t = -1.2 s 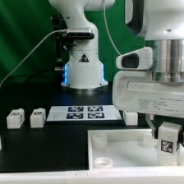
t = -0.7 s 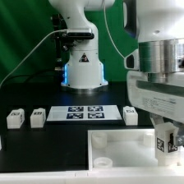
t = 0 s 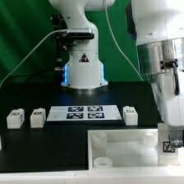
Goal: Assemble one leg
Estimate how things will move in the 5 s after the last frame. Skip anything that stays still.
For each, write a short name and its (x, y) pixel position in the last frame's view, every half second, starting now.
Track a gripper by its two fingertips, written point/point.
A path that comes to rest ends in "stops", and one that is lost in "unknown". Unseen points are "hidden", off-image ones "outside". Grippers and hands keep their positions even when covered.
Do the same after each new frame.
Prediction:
white table leg with marker tags: (168, 145) (169, 145) (169, 145) (172, 144) (169, 145) (170, 145) (170, 145) (170, 145) (169, 145) (166, 145) (157, 144)
white square tabletop with corner sockets: (135, 151) (135, 151) (135, 151) (135, 151) (135, 151) (135, 151) (135, 151) (135, 151) (135, 151) (133, 150) (125, 148)
gripper: (174, 139)/(177, 144) (164, 137)/outside (155, 137)/outside (163, 138)/outside (164, 137)/(179, 142) (169, 137)/(175, 143) (165, 133)/(182, 144) (149, 137)/outside (150, 139)/outside (159, 138)/(178, 139) (147, 136)/(163, 140)

